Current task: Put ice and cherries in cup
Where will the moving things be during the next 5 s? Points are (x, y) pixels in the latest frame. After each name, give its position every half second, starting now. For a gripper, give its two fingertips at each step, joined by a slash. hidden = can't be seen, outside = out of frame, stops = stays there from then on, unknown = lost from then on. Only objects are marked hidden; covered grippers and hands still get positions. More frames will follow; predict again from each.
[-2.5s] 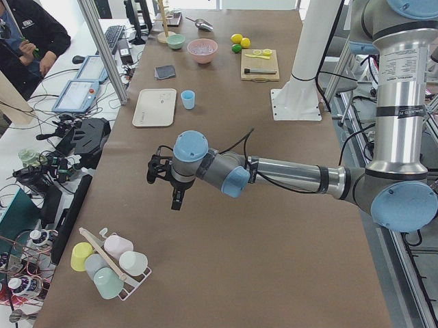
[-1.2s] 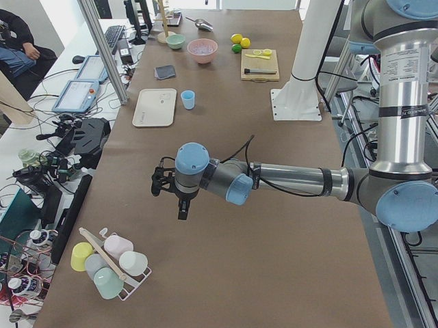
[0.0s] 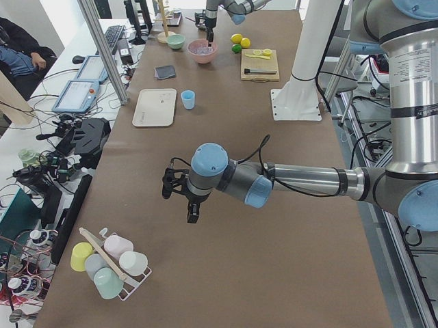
clear ice cube: (209, 49) (209, 49) (209, 49) (209, 49) (207, 48) (198, 55) (192, 64) (190, 80) hidden hidden hidden
robot's right gripper: (210, 45)/(208, 39) (212, 50)/(210, 44) (212, 51)/(211, 48) (211, 50)/(211, 48) (206, 47)/(206, 44) (196, 49)/(197, 47) (192, 64)/(194, 62) (188, 82)/(190, 79) (189, 89)/(191, 87) (189, 91)/(192, 88) (193, 84)/(197, 77)

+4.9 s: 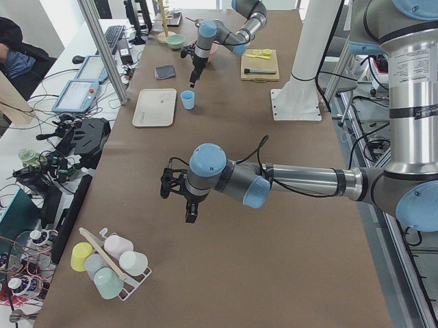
clear ice cube: hidden hidden hidden (202, 52) (202, 52) (202, 52) (202, 52) (202, 52) (202, 52) (200, 55) (192, 67)
robot's right gripper: (192, 86)/(197, 80) (195, 71)/(198, 64) (201, 53)/(200, 45) (201, 52)/(199, 44) (199, 50)/(199, 43) (200, 50)/(199, 45) (202, 53)/(201, 48) (203, 56)/(203, 51) (203, 55)/(203, 53) (202, 50)/(201, 48) (197, 56)/(197, 54)

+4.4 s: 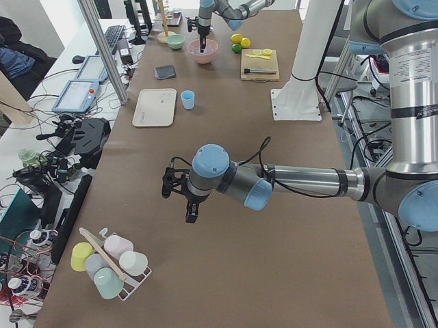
clear ice cube: (202, 52) (194, 63) (188, 74) hidden hidden hidden hidden hidden hidden hidden hidden
robot's right gripper: (202, 52)/(202, 50) (199, 52)/(199, 50) (187, 74)/(189, 72) (184, 89)/(187, 88) (185, 94)/(189, 90) (190, 84)/(195, 76) (201, 59)/(203, 51) (206, 51)/(208, 42) (206, 51)/(207, 43) (205, 51)/(206, 46) (204, 51)/(205, 48)

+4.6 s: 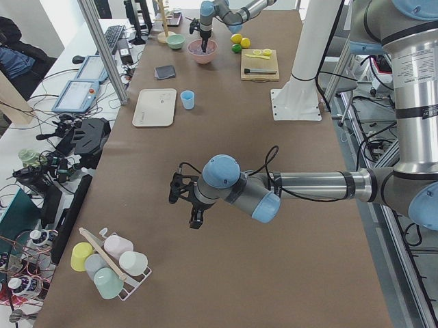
clear ice cube: (204, 52) (198, 59) (193, 66) (188, 74) (184, 87) (181, 94) hidden hidden hidden hidden hidden
robot's left gripper: (192, 222)/(196, 197) (192, 222)/(197, 197) (193, 222)/(197, 198) (193, 223)/(197, 198) (195, 225)/(198, 201) (196, 227)/(200, 202) (193, 224)/(196, 200) (188, 202)/(191, 181) (208, 185)/(209, 167) (228, 190)/(230, 172) (232, 188)/(234, 171)
robot's right gripper: (205, 51)/(206, 48) (204, 49)/(204, 46) (198, 49)/(199, 46) (186, 79)/(189, 75) (180, 92)/(183, 89) (183, 95)/(187, 91) (193, 81)/(199, 72) (201, 47)/(204, 38) (204, 21)/(204, 12) (214, 6)/outside (225, 2)/outside

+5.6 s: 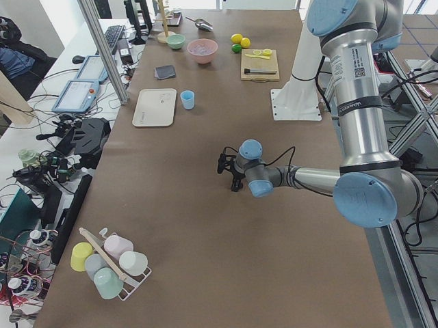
dark red cherry: (240, 185) (240, 185) (234, 178) (228, 170) (210, 135) (192, 99) (184, 84) (185, 85) hidden hidden hidden
robot's left gripper: (233, 189)/(236, 174) (234, 184)/(235, 178) (235, 185)/(237, 181) (223, 165)/(224, 160) (195, 117)/(195, 113) (182, 83)/(183, 79) (181, 80)/(182, 76) (180, 81)/(180, 78) (179, 83)/(180, 80) (181, 83)/(182, 78) (184, 92)/(185, 79)

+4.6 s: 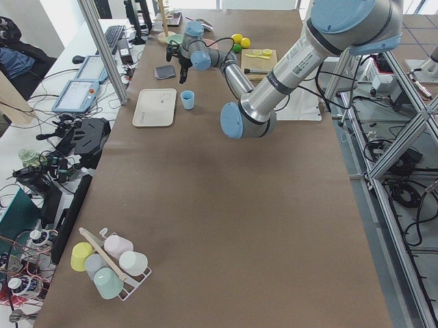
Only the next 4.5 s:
robot's left gripper: (182, 83)/(182, 76) (184, 99)/(185, 86) (177, 127)/(181, 112) (180, 179)/(186, 158) (203, 214)/(206, 189) (200, 230)/(203, 204) (197, 234)/(200, 208) (209, 241)/(210, 215) (219, 242)/(220, 216) (226, 237)/(226, 211)

